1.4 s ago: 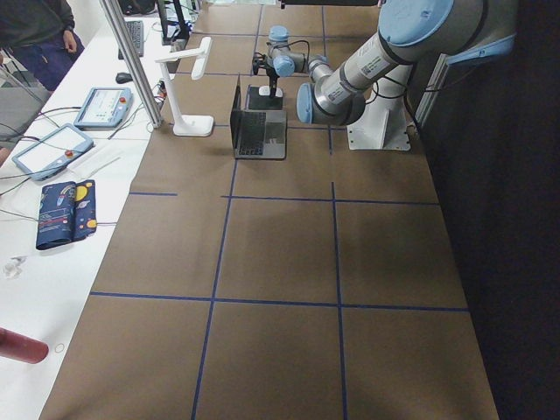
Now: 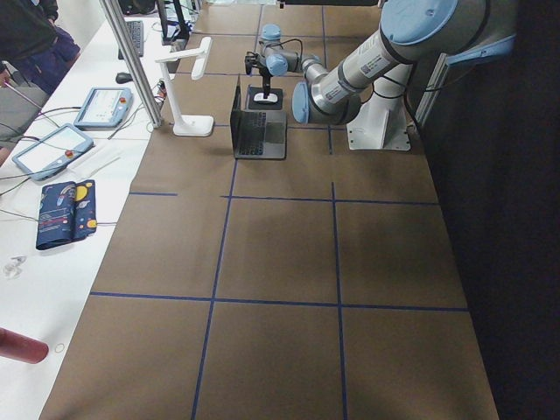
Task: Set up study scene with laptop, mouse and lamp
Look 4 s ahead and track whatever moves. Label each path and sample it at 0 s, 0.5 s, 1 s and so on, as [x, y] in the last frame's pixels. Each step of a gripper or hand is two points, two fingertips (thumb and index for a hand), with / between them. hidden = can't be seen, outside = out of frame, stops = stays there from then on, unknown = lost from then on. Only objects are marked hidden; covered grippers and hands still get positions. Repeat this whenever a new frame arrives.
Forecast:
human hand on the left: [10, 78]/[5, 86] [12, 76]/[9, 84] [15, 77]/[13, 85] [22, 81]/[19, 87] [33, 74]/[31, 81] [43, 68]/[44, 76] [48, 42]/[46, 50] [48, 54]/[47, 62] [48, 74]/[47, 82]
human hand on the right: outside outside [70, 57]/[74, 62] [73, 45]/[76, 52] outside outside [55, 22]/[67, 31] [58, 17]/[66, 26] [61, 12]/[64, 20]
robot's left gripper: [266, 99]/[265, 86] [276, 107]/[275, 93] [287, 114]/[286, 98] [281, 135]/[285, 119] [258, 178]/[267, 160] [255, 247]/[264, 223] [264, 306]/[271, 275] [267, 316]/[273, 284] [266, 314]/[270, 281]

